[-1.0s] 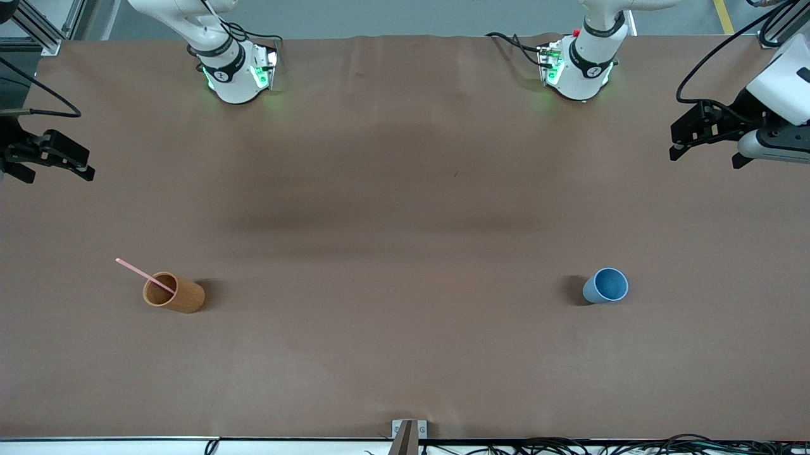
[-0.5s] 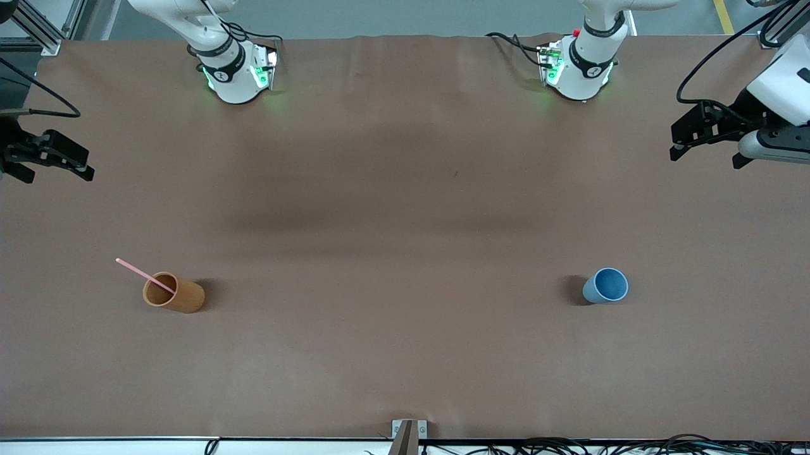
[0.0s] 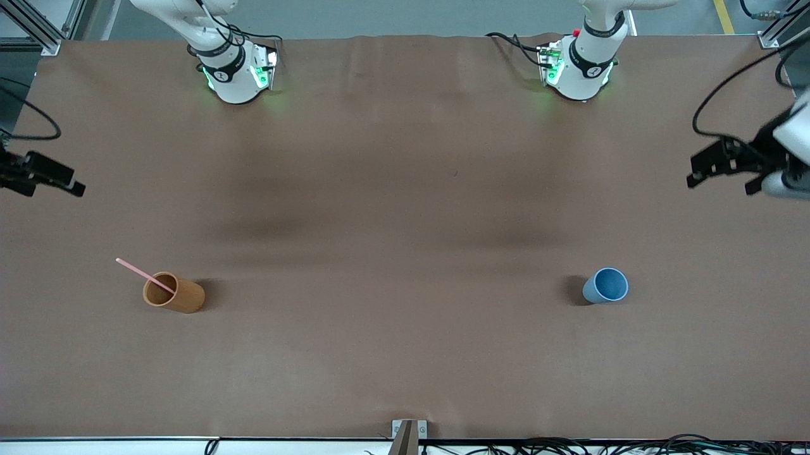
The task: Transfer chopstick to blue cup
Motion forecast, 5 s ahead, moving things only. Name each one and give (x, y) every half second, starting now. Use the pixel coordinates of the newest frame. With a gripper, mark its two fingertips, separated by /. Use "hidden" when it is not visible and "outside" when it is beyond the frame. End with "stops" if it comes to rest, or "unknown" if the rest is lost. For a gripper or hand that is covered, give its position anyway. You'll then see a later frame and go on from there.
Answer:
pink chopstick: (156, 282) (156, 282) (156, 282) (156, 282) (156, 282) (156, 282) (154, 283) (137, 272) (99, 236) (209, 205) (351, 170)
blue cup: (605, 286) (605, 286) (605, 286) (605, 286) (596, 288) (513, 272) (448, 253) (423, 246) stops
robot's left gripper: (689, 183)/(742, 190) (635, 261)/(675, 266) (612, 285)/(646, 288) (611, 290)/(625, 291) (614, 293)/(616, 293) (527, 273)/(529, 273) (455, 249)/(456, 249) (435, 245)/(436, 244) (430, 249)/(444, 245) (470, 256)/(508, 248) (617, 236)/(663, 241)
robot's right gripper: (35, 191)/(81, 192) (70, 239)/(97, 241) (99, 254)/(112, 257) (114, 263)/(122, 265) (121, 265)/(125, 266) (123, 263)/(127, 264) (126, 263)/(128, 263) (105, 253)/(108, 254) (56, 211)/(60, 212) (178, 179)/(182, 180) (343, 135)/(348, 136)

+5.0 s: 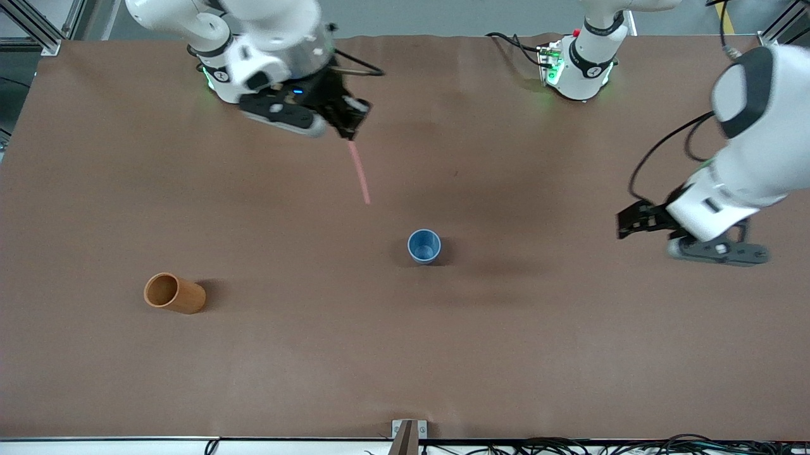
pink chopstick: (358, 168) (417, 186) (429, 204) (432, 215) (433, 224) stops
robot's left gripper: (623, 234)/(669, 240) (676, 182)/(729, 191) (669, 161)/(724, 169) stops
robot's right gripper: (350, 135)/(355, 137) (426, 155)/(430, 156) (426, 178)/(430, 179) (435, 193)/(440, 194) (430, 201)/(443, 203) (359, 199)/(402, 210) (200, 189)/(246, 206) (122, 172)/(169, 185) (69, 166)/(115, 180) (5, 164)/(58, 172) outside/(52, 151)

